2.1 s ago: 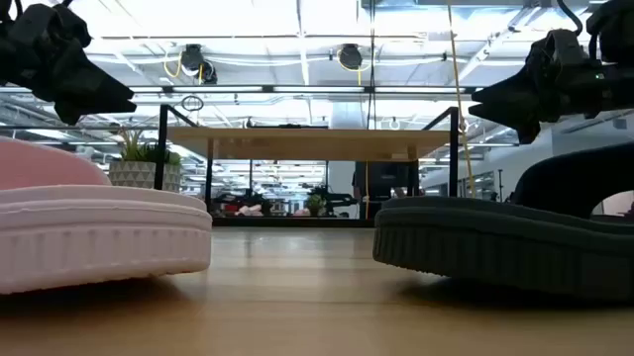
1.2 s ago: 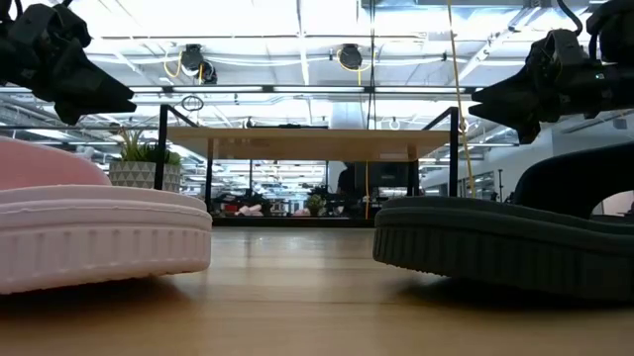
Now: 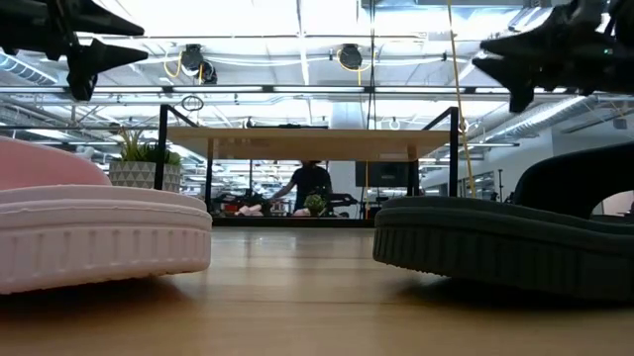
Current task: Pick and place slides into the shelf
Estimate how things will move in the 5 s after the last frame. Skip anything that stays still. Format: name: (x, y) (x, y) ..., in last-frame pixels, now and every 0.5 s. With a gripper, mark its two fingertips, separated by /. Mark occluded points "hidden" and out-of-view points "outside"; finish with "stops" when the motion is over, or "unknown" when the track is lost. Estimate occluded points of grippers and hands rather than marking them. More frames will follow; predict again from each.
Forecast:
robot's left gripper: (151, 55)/(147, 33) (140, 16)/outside outside (42, 110)/(30, 72) (2, 50)/outside (90, 18)/outside outside outside outside outside outside
robot's right gripper: (484, 48)/(476, 62) outside outside outside outside outside outside outside stops

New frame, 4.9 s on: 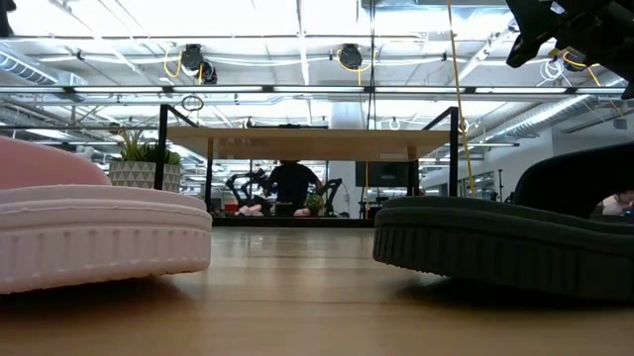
pink slide sandal: hidden hidden hidden (59, 73) (262, 2) (268, 7) (257, 25) (255, 61) (244, 86) (236, 100) (234, 104)
robot's left gripper: outside outside outside (66, 52)/(66, 52) outside outside (254, 30)/(254, 30) (249, 75)/(249, 75) (244, 84)/(244, 84) (231, 105)/(231, 105) (231, 105)/(231, 105)
robot's right gripper: outside outside outside outside/(500, 1) outside/(493, 11) (496, 6)/(486, 22) (491, 13)/(482, 29) (487, 21)/(479, 36) (483, 29)/(476, 44) stops

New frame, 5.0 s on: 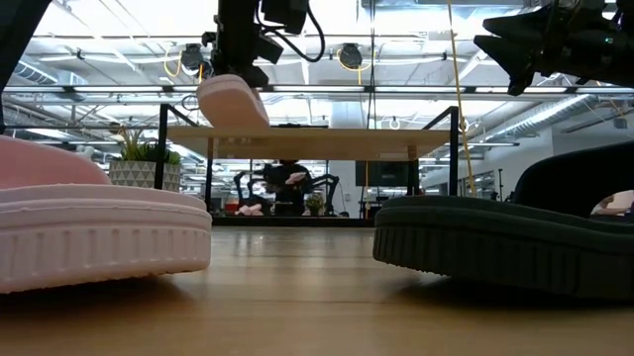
pink slide sandal: (234, 105) (234, 116) (233, 113) (233, 112) (233, 112) (232, 111) (230, 103) (227, 100) (225, 109) (222, 118) (219, 119)
robot's left gripper: (231, 105)/(231, 105) (236, 122)/(236, 122) (235, 121)/(235, 121) (235, 118)/(235, 118) (236, 116)/(236, 116) (236, 115)/(236, 115) (236, 114)/(236, 114) (226, 95)/(226, 95) (225, 110)/(225, 110) (224, 119)/(224, 119) (222, 123)/(222, 123)

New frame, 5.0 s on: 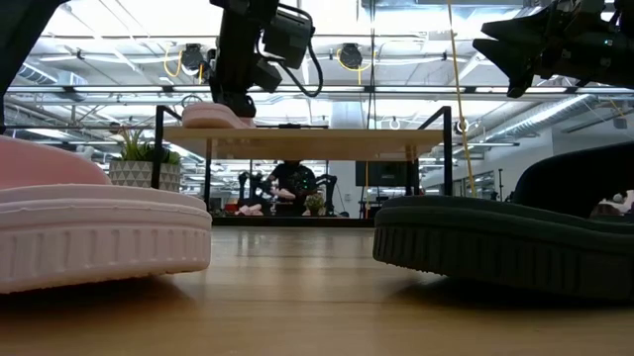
robot's left gripper: (222, 123)/(222, 123) (220, 129)/(220, 129) (222, 130)/(222, 130) (222, 129)/(222, 131) (220, 129)/(221, 136) (219, 122)/(222, 131) (222, 122)/(224, 129) (224, 120)/(225, 127) (224, 116)/(225, 124) (219, 98)/(221, 101) (175, 40)/(175, 28)

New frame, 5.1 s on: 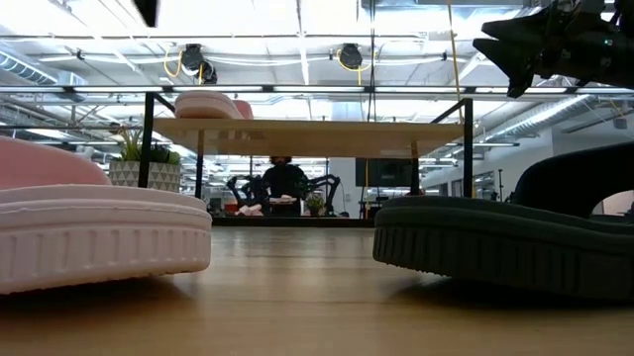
pink slide sandal: (91, 220) (91, 220) (91, 220) (91, 220) (91, 220) (91, 212) (88, 175) (86, 103) (290, 22) (302, 26) (308, 62)
robot's left gripper: (149, 28)/(148, 12) (12, 23)/outside outside/(10, 42) outside/(4, 110) outside/(3, 125) outside outside (33, 54)/(33, 54) outside outside (309, 62)/(309, 62)
robot's right gripper: (482, 34)/(475, 48) (486, 22)/(479, 37) (489, 19)/(480, 34) (489, 19)/(480, 34) (489, 20)/(480, 35) (491, 17)/(481, 33) (493, 15)/(482, 31) (493, 15)/(482, 31) (493, 14)/(482, 30) (482, 29)/(477, 43) (479, 38)/(474, 50)

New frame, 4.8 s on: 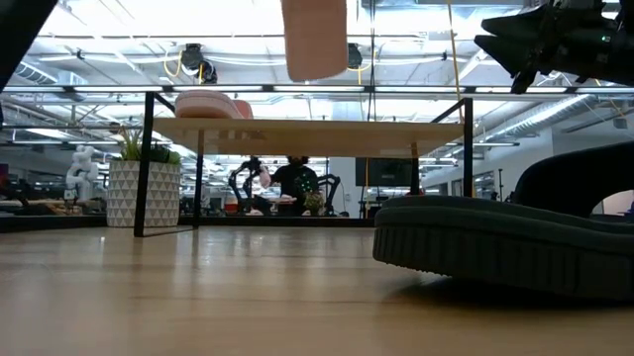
pink slide sandal: (315, 37) (297, 100) (286, 110) (285, 107) (281, 101) (278, 97) (272, 99) (272, 100) (278, 101) (266, 111) (263, 111)
wooden shelf with black frame: (308, 147) (308, 147) (307, 147) (304, 148) (302, 149) (302, 149) (300, 149) (298, 149) (298, 149) (294, 150) (291, 150)
robot's left gripper: (310, 35)/(310, 35) (295, 96)/(295, 96) (288, 104)/(288, 104) (289, 102)/(289, 102) (277, 101)/(277, 101) (284, 89)/(284, 89) (273, 108)/(273, 108) (271, 103)/(271, 103) (279, 101)/(279, 101) (266, 116)/(266, 116) (265, 113)/(265, 113)

